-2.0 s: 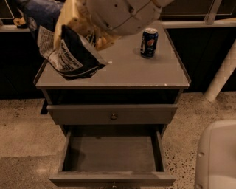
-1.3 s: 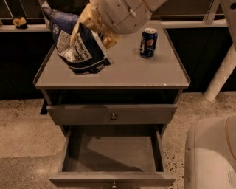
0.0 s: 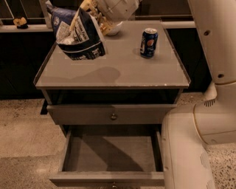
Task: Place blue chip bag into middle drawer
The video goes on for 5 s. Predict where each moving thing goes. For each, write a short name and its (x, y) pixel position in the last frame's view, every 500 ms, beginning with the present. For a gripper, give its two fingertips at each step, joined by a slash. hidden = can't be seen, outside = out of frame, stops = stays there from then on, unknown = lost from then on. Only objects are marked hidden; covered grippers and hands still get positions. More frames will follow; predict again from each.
blue chip bag: (76, 33) (75, 43) (75, 54) (78, 78) (81, 103) (85, 104) (89, 105) (90, 108) (85, 114) (70, 127) (65, 132)
yellow-fingered robot gripper: (70, 31)/(79, 35) (69, 42)/(76, 46) (70, 52)/(77, 55) (73, 75)/(79, 80) (76, 99)/(82, 104) (80, 100)/(86, 105) (84, 101)/(91, 106) (85, 104)/(91, 109) (79, 111)/(86, 116) (65, 126)/(71, 130) (61, 131)/(66, 136)

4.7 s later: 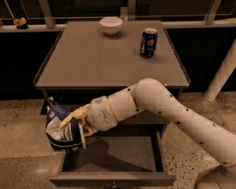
blue chip bag: (64, 128) (65, 134) (65, 140) (69, 145) (79, 142) (104, 140) (111, 143) (108, 148) (106, 152) (107, 148) (107, 142)
yellow-fingered robot gripper: (60, 128)/(66, 133) (61, 132)/(67, 137) (62, 139)/(67, 144) (66, 143)/(71, 148) (77, 140)/(81, 146) (102, 139)/(105, 145) (109, 141)/(111, 147) (107, 146)/(109, 151) (105, 150)/(107, 155) (105, 147)/(108, 152) (105, 140)/(107, 145)

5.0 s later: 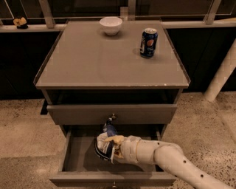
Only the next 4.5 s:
blue chip bag: (107, 142) (107, 139) (105, 141) (102, 147) (98, 150) (96, 150) (95, 149) (95, 149) (91, 154) (87, 159)
yellow-fingered robot gripper: (105, 140)/(107, 145) (105, 137)/(107, 142) (103, 139)/(105, 144) (99, 145)/(101, 150) (95, 148)/(98, 153) (92, 149)/(94, 153) (91, 147)/(94, 152) (91, 147)/(94, 152) (89, 145)/(94, 156) (88, 142)/(95, 160)

